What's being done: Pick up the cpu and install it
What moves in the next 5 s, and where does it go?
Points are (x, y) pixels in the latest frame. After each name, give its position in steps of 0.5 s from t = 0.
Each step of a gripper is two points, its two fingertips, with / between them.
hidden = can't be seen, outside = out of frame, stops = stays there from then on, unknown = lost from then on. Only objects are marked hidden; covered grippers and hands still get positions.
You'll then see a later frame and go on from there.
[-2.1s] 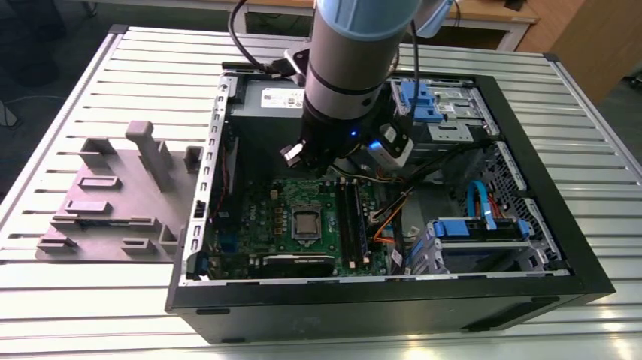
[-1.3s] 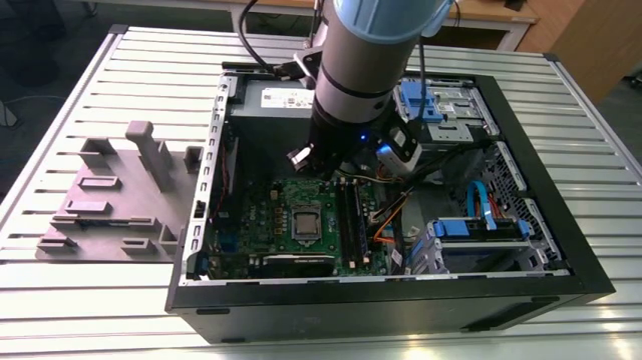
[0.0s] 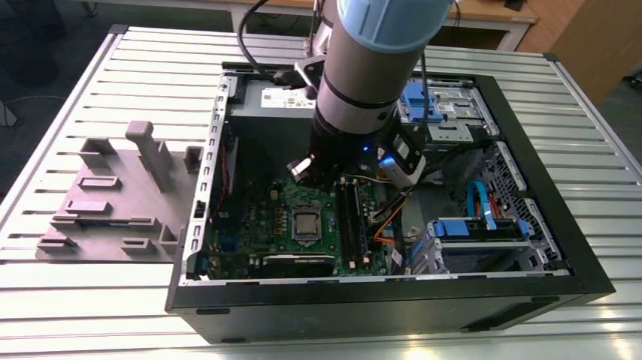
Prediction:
gripper: (328, 192)/(328, 192) (328, 197)/(328, 197) (328, 202)/(328, 202) (328, 203)/(328, 203) (328, 206)/(328, 206) (327, 209)/(327, 210) (327, 213)/(327, 213) (327, 216)/(327, 216) (327, 221)/(327, 221) (327, 226)/(327, 226) (327, 229)/(327, 229)

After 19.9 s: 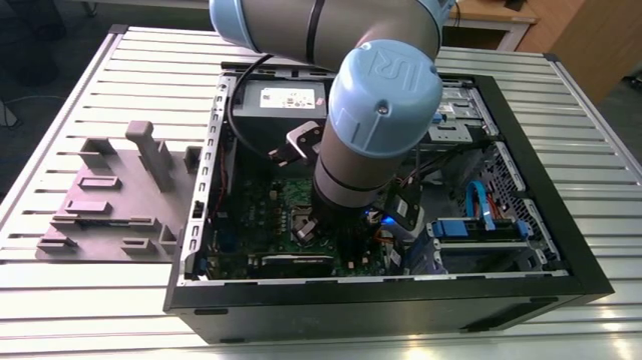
gripper: (331, 236)/(331, 237) (331, 236)/(331, 236) (331, 235)/(331, 235) (332, 232)/(332, 232) (332, 229)/(332, 229) (331, 228)/(331, 228) (322, 227)/(322, 227) (318, 226)/(318, 226) (319, 220)/(319, 221) stops

